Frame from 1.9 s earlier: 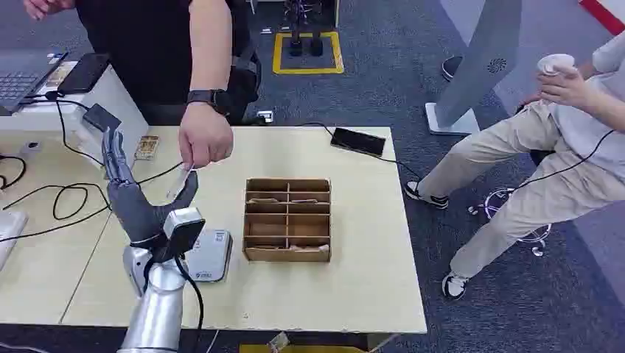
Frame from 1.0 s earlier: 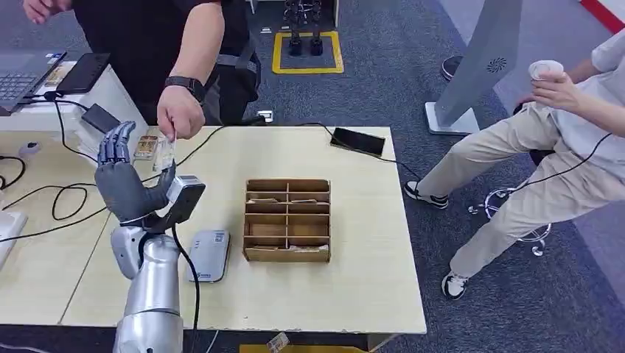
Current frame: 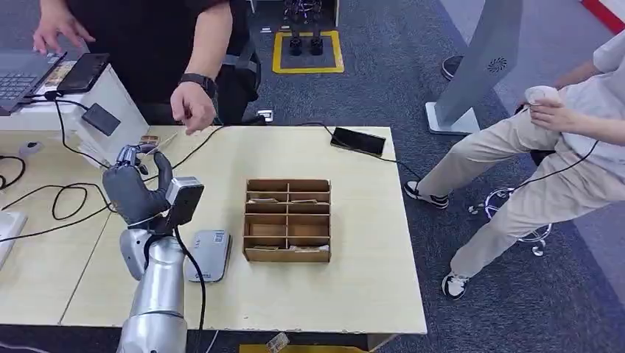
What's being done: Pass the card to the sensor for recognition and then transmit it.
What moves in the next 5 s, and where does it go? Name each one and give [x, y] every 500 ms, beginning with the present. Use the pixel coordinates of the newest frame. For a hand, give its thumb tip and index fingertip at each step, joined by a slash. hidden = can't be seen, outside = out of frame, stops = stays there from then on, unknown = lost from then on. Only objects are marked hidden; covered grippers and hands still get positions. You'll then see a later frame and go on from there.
yellow printed card: [161, 144] [166, 165] [173, 188] [182, 212] [180, 228] [177, 241] [179, 251] [181, 253] [180, 227] [179, 195] [177, 161]
white handheld controller: [542, 99] [537, 128] [536, 144] [534, 159] [535, 173] [532, 181] [531, 184] [535, 175] [549, 133] [565, 83] [576, 45]
robot hand: [158, 154]/[149, 147] [165, 171]/[159, 163] [173, 192]/[167, 185] [180, 215]/[174, 208] [179, 232]/[173, 224] [178, 246]/[171, 237] [183, 253]/[177, 245] [185, 255]/[179, 247] [185, 231]/[177, 225] [184, 199]/[173, 199] [182, 168]/[169, 171]
human hand with watch on the right: [179, 118]/[189, 132] [100, 53]/[108, 85] [96, 52]/[98, 87] [96, 51]/[96, 87] [96, 51]/[96, 87] [97, 52]/[96, 86] [100, 52]/[98, 89] [100, 56]/[99, 90] [143, 103]/[140, 132] [196, 161]/[191, 185] [229, 188]/[223, 206]
human hand on the left: [94, 40]/[81, 49] [88, 51]/[64, 59] [87, 52]/[64, 66] [86, 52]/[63, 66] [88, 55]/[67, 66] [87, 53]/[63, 65] [90, 53]/[65, 67] [90, 53]/[65, 66] [90, 49]/[68, 60] [91, 44]/[73, 53] [91, 40]/[76, 46]
seated operator's near hand: [536, 100]/[529, 107] [531, 128]/[525, 134] [532, 143]/[524, 148] [534, 151]/[524, 162] [534, 162]/[525, 176] [531, 171]/[521, 185] [530, 175]/[520, 189] [532, 165]/[522, 177] [550, 123]/[535, 133] [571, 73]/[552, 80] [587, 35]/[562, 39]

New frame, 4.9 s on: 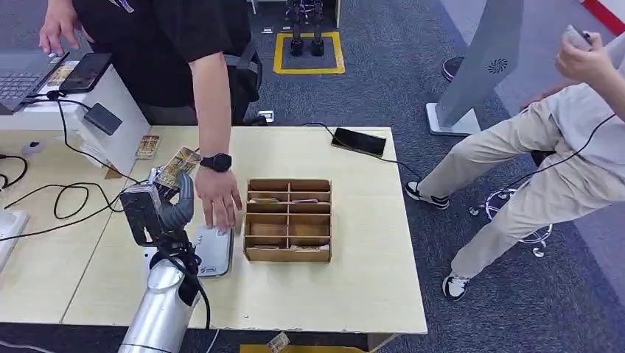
yellow printed card: [178, 169] [173, 132] [184, 114] [168, 128] [153, 143] [146, 151] [146, 156] [145, 155] [145, 152] stops
white handheld controller: [577, 44] [569, 48] [570, 51] [586, 55] [601, 60] [593, 71] [570, 86] [561, 90] [556, 92] [551, 94] [551, 93]
robot hand: [183, 175]/[170, 177] [182, 139]/[165, 144] [203, 141]/[188, 141] [209, 163]/[188, 148] [215, 185]/[187, 154] [245, 213]/[221, 167] [291, 245]/[279, 185] [295, 247]/[284, 187] [290, 242]/[277, 185] [284, 237]/[270, 183] [285, 243]/[273, 189]
human hand with watch on the right: [239, 208]/[231, 227] [188, 107]/[188, 119] [200, 91]/[200, 102] [178, 105]/[181, 117] [156, 119]/[161, 131] [143, 132]/[150, 142] [136, 144]/[144, 152] [135, 147]/[143, 156] stops
human hand on the left: [91, 40]/[76, 47] [92, 40]/[76, 45] [93, 40]/[80, 42] [89, 40]/[74, 44] [85, 40]/[68, 46] [86, 42]/[70, 51] [90, 44]/[78, 59] [92, 44]/[82, 60] [94, 44]/[85, 60] [96, 43]/[88, 60] [90, 41]/[83, 57]
seated operator's near hand: [589, 34]/[564, 38] [577, 37]/[555, 43] [581, 38]/[553, 51] [593, 42]/[571, 58] [605, 45]/[589, 65] [593, 58]/[581, 74] [567, 75]/[555, 84] [558, 82]/[546, 89] [553, 85]/[541, 93] [548, 88]/[536, 97] [548, 87]/[536, 96]

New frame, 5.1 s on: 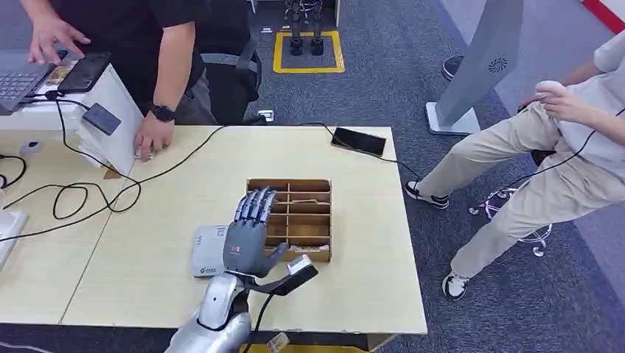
white handheld controller: [551, 93] [550, 97] [548, 99] [547, 102] [546, 102] [555, 102] [570, 103] [574, 108] [566, 115] [558, 121] [550, 125]
robot hand: [285, 245]/[274, 191] [289, 248]/[274, 194] [292, 248]/[277, 194] [294, 249]/[280, 195] [289, 247]/[269, 194] [279, 244]/[254, 191] [274, 243]/[246, 190] [274, 251]/[245, 200] [273, 259]/[246, 207] [270, 264]/[253, 213] [266, 268]/[261, 219]
human hand with watch on the right: [136, 147]/[144, 160] [138, 145]/[145, 159] [141, 144]/[149, 158] [145, 143]/[153, 157] [146, 133]/[150, 150] [148, 127]/[151, 145] [150, 126]/[153, 143] [150, 126]/[153, 142] [153, 123]/[153, 133] [163, 125]/[165, 135] [175, 130]/[179, 140]
human hand on the left: [89, 41]/[82, 57] [91, 41]/[88, 54] [90, 46]/[83, 60] [90, 51]/[79, 67] [87, 52]/[73, 70] [80, 49]/[73, 63] [87, 50]/[72, 58] [99, 52]/[81, 61] [79, 38]/[61, 43] stops
seated operator's near hand: [548, 87]/[536, 96] [547, 91]/[535, 98] [545, 93]/[536, 102] [543, 95]/[536, 106] [541, 96]/[534, 106] [547, 95]/[542, 106] [561, 96]/[557, 108] [565, 101]/[560, 113] [558, 109]/[552, 118] [552, 115]/[545, 123] [547, 119]/[540, 127]

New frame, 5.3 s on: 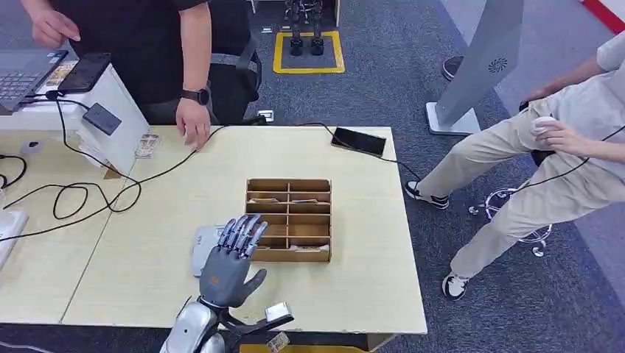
white handheld controller: [545, 128] [543, 129] [540, 130] [541, 125] [539, 119] [534, 114] [533, 116] [532, 123] [531, 127] [532, 123] [539, 107]
robot hand: [264, 271]/[266, 223] [251, 256]/[245, 207] [241, 242]/[226, 192] [253, 253]/[247, 205] [261, 261]/[264, 214] [261, 257]/[259, 207] [267, 252]/[265, 203] [274, 255]/[276, 213] [274, 257]/[278, 234] [273, 256]/[280, 244] [275, 258]/[283, 245]
human hand with watch on the right: [182, 133]/[187, 143] [195, 143]/[202, 154] [212, 158]/[224, 167] [230, 167]/[241, 174] [246, 175]/[256, 182] [247, 178]/[257, 185] [247, 178]/[256, 185] [247, 178]/[257, 185] [248, 180]/[257, 187] stops
human hand on the left: [78, 38]/[61, 41] [80, 38]/[62, 40] [82, 38]/[64, 39] [93, 40]/[75, 40] [103, 42]/[83, 42] stops
seated operator's near hand: [544, 122]/[536, 130] [541, 123]/[533, 131] [537, 124]/[530, 133] [538, 119]/[531, 128] [537, 113]/[530, 123] [532, 108]/[525, 120] [529, 110]/[522, 120] [528, 115]/[520, 125] [527, 117]/[520, 127] [528, 115]/[521, 124] [534, 101]/[526, 111]

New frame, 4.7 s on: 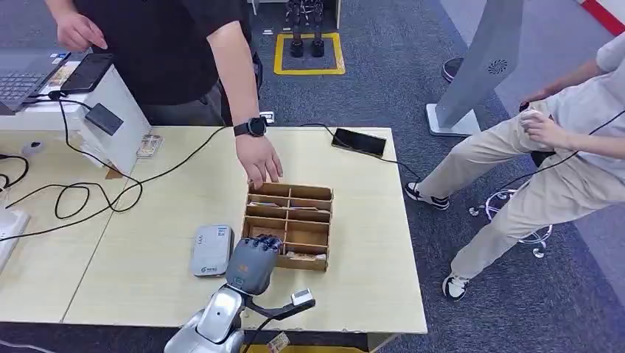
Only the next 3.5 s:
yellow printed card: hidden hidden [257, 251] [244, 253] [236, 253] [223, 246] [220, 197] [222, 183]
wooden card organizer: [286, 226] [288, 230] [282, 237] [272, 225] [279, 220] [285, 216] stops
white handheld controller: [532, 121] [543, 98] [541, 99] [541, 104] [545, 89] [544, 75] [521, 75] [505, 78]
robot hand: [273, 256]/[281, 244] [276, 258]/[284, 246] [261, 253]/[265, 243] [243, 248]/[247, 235] [232, 244]/[238, 233] [204, 231]/[214, 225] [198, 184]/[207, 175] [202, 173]/[209, 161]
human hand with watch on the right: [248, 181]/[258, 188] [245, 185]/[255, 193] [245, 181]/[253, 189] [231, 182]/[238, 189] [238, 181]/[244, 182] [227, 158]/[236, 163] [216, 161]/[209, 168] [219, 178]/[231, 184]
human hand on the left: [106, 46]/[86, 46] [103, 47]/[83, 45] [102, 48]/[82, 46] [102, 47]/[82, 45] [100, 44]/[81, 43] [97, 41]/[78, 40] [92, 36]/[75, 37] [90, 35]/[72, 37]
seated operator's near hand: [528, 114]/[521, 123] [538, 93]/[529, 103] [536, 95]/[527, 104] [539, 103]/[528, 111] [550, 83]/[533, 91] [556, 64]/[532, 72] [528, 63]/[507, 74] [511, 66]/[490, 78]

